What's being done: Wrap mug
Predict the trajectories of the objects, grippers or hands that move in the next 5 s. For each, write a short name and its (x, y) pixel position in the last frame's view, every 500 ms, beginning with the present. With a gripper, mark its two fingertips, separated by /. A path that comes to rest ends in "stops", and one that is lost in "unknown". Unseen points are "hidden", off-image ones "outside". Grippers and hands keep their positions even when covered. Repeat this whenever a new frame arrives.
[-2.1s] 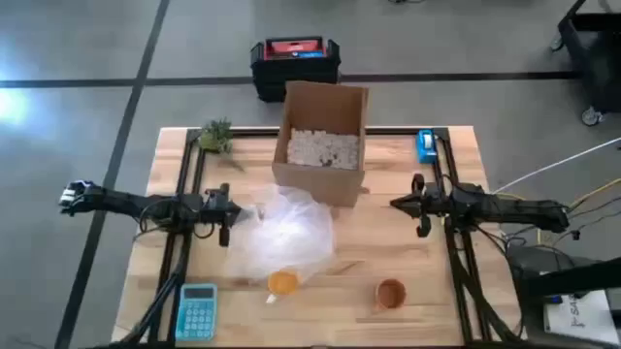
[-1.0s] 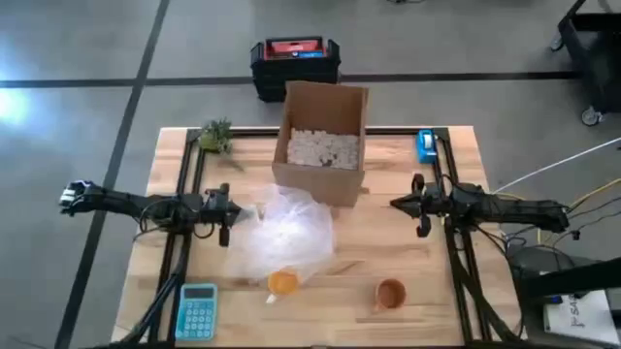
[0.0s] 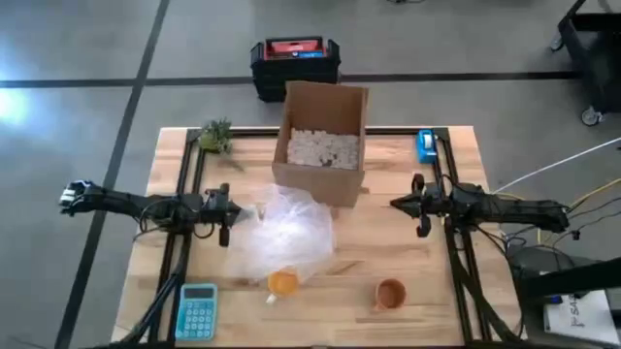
clear bubble wrap: (281, 235) (281, 235) (281, 235) (281, 235) (281, 235) (282, 235) (280, 238) (280, 238) (279, 238) (278, 238) (294, 236)
cardboard box with packing peanuts: (321, 143) (321, 143) (321, 143) (321, 143) (321, 143) (321, 143) (297, 145) (297, 145) (293, 143) stops
left gripper: (252, 215)/(252, 212) (251, 220)/(253, 212) (250, 225)/(253, 212) (249, 230)/(253, 212) (247, 226)/(249, 219) (250, 224)/(251, 219) (252, 222)/(253, 218) (253, 222)/(254, 218) (254, 222)/(255, 218) (255, 222)/(256, 218) (250, 224)/(251, 220)
right gripper: (390, 202)/(390, 205) (390, 201)/(390, 204) (391, 200)/(391, 203) (391, 199)/(391, 202) (388, 199)/(388, 202) (343, 211)/(343, 214) (314, 213)/(314, 217) (316, 208)/(316, 212) (309, 214)/(309, 218) (299, 222)/(299, 226) (318, 224)/(320, 230)

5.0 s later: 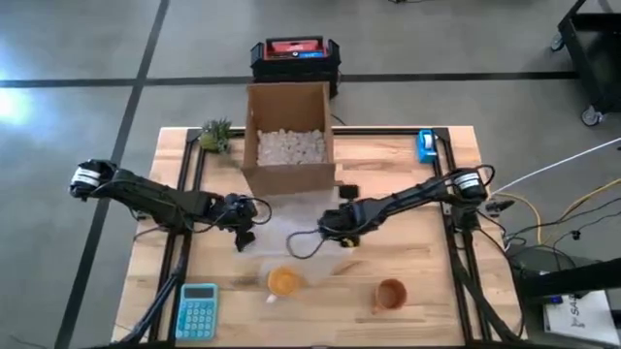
clear bubble wrap: (294, 236) (310, 238) (318, 240) (324, 241) (327, 241) (332, 239) (338, 238) (340, 238) stops
cardboard box with packing peanuts: (289, 141) (289, 142) (289, 142) (305, 145) stops
left gripper: (250, 224)/(251, 220) (244, 224)/(244, 220) (264, 220)/(266, 213) (277, 233)/(277, 230) (267, 237)/(268, 233) (269, 237)/(270, 233) (282, 239)/(281, 236) (274, 236)/(274, 233) stops
right gripper: (318, 224)/(320, 230) (354, 225)/(356, 230) (362, 215)/(362, 218) (352, 212)/(352, 215) (366, 214)/(366, 218) (368, 214)/(368, 218) (349, 215)/(350, 219) (366, 213)/(367, 218) (369, 215)/(370, 220) (351, 222)/(352, 228) (341, 236)/(343, 245)

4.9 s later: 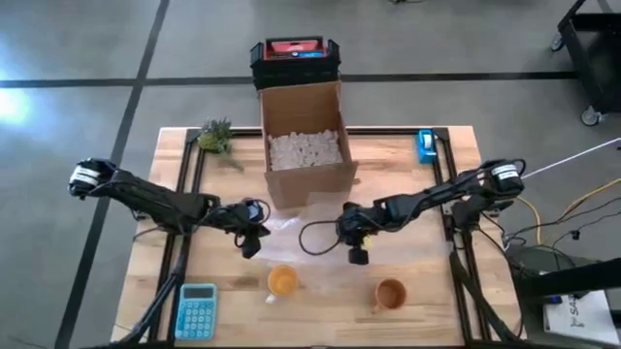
terracotta mug: (390, 295) (390, 295) (390, 295) (390, 295) hidden hidden hidden hidden (374, 305) (344, 301) (340, 288)
clear bubble wrap: (343, 239) (343, 239) (343, 239) (343, 240) (343, 242) (343, 243) (343, 245) (341, 246) (338, 247) (331, 245) (328, 244)
right gripper: (341, 232)/(343, 238) (342, 254)/(344, 270) (333, 258)/(338, 277) (338, 267)/(343, 280) (350, 272)/(355, 283) (364, 276)/(368, 287) (378, 279)/(382, 291) (377, 283)/(382, 294) (369, 286)/(375, 296) (349, 285)/(354, 295) (344, 274)/(349, 283)

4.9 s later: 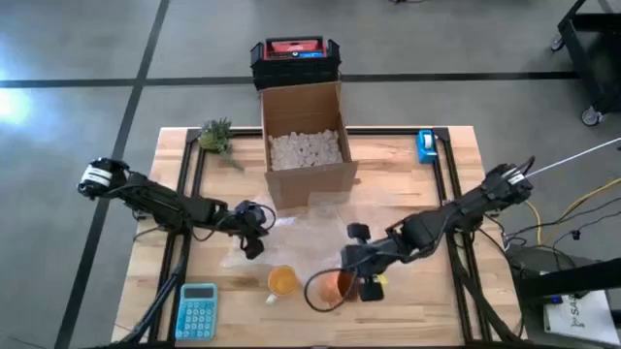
terracotta mug: (338, 288) (350, 290) (350, 289) (353, 290) (355, 295) (353, 296) (344, 288) (345, 286) (362, 284) (366, 259) (344, 251)
left gripper: (268, 235)/(268, 232) (268, 235)/(268, 232) (268, 235)/(268, 232) (269, 235)/(269, 232) (270, 235)/(270, 232) (278, 238)/(278, 236) (311, 244)/(311, 241) (329, 263)/(331, 259) (328, 263)/(330, 259) (326, 262)/(328, 258) (304, 243)/(306, 239)
right gripper: (343, 273)/(347, 283) (352, 274)/(356, 284) (352, 274)/(356, 283) (354, 273)/(358, 283) (356, 278)/(360, 288) (353, 279)/(357, 289) (347, 272)/(351, 282) (349, 270)/(353, 280) (364, 264)/(370, 273) (373, 241)/(378, 251) (342, 238)/(346, 247)

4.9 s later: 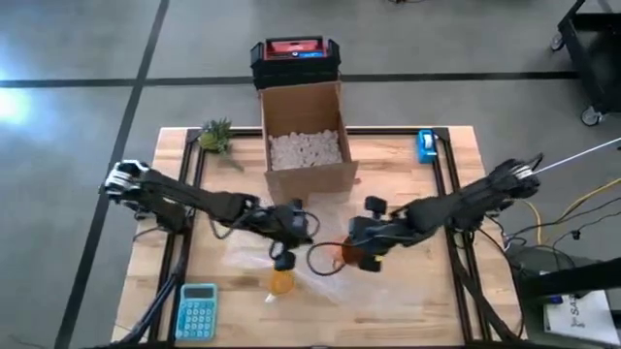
terracotta mug: (349, 252) (324, 246) (321, 244) (321, 245) (320, 245) (320, 246) (320, 246) (321, 245) hidden hidden hidden
clear bubble wrap: (333, 253) (333, 253) (333, 253) (327, 251) (322, 249) (313, 245) stops
left gripper: (310, 245)/(312, 241) (278, 235)/(278, 231) (280, 238)/(280, 235) (291, 240)/(291, 237) (301, 242)/(301, 239) (306, 243)/(306, 240) (309, 244)/(309, 240) (317, 244)/(317, 241) (321, 245)/(321, 241) stops
right gripper: (347, 239)/(351, 248) (319, 233)/(323, 241) (340, 224)/(343, 238) (353, 243)/(356, 253) (366, 261)/(369, 268) (354, 259)/(356, 264) (321, 240)/(322, 245) stops

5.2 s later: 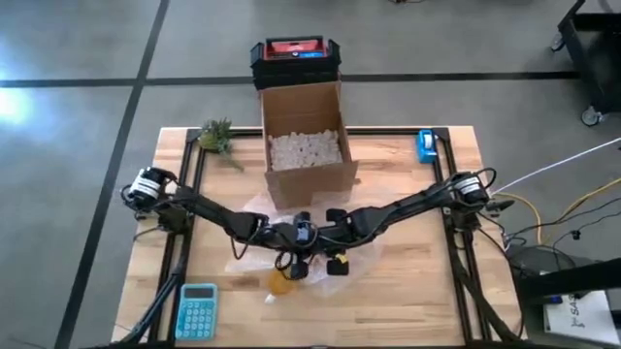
clear bubble wrap: (310, 241) (310, 241) (310, 241) (310, 241) (310, 241) (310, 241) (310, 242) (310, 242) (310, 242) (318, 242) (326, 244)
left gripper: (325, 247)/(325, 243) (325, 248)/(325, 244) (325, 248)/(325, 244) (325, 247)/(325, 244) (321, 246)/(321, 242) (312, 241)/(312, 237) (275, 224)/(276, 219) (251, 229)/(254, 218) (247, 241)/(250, 235) (284, 233)/(285, 230) (331, 245)/(332, 241)
right gripper: (317, 242)/(318, 246) (326, 233)/(327, 238) (324, 234)/(325, 239) (319, 237)/(320, 242) (315, 240)/(316, 245) (313, 243)/(314, 248) (336, 237)/(337, 244) (364, 239)/(366, 246) (364, 245)/(365, 249) (357, 248)/(358, 251) (352, 247)/(353, 250)

